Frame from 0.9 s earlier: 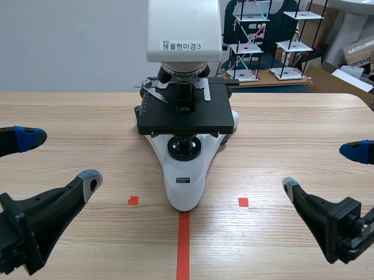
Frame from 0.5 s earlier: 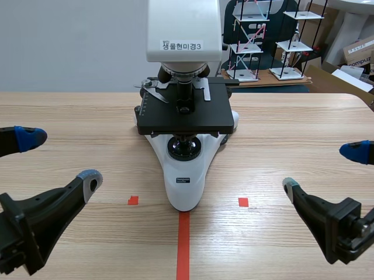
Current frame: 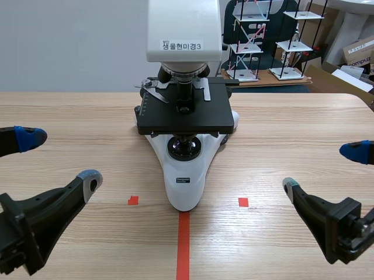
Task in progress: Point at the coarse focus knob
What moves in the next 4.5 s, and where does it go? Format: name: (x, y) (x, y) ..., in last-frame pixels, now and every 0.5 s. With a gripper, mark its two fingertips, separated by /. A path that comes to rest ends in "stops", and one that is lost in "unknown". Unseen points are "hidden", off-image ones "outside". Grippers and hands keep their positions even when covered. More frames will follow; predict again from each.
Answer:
right gripper: (342, 150)/(288, 182) (339, 151)/(292, 178) (340, 97)/(310, 109) (322, 11)/(309, 8) (283, 16)/(275, 14) (267, 33)/(262, 33) (260, 36)/(254, 37) (257, 38)/(251, 38) stops

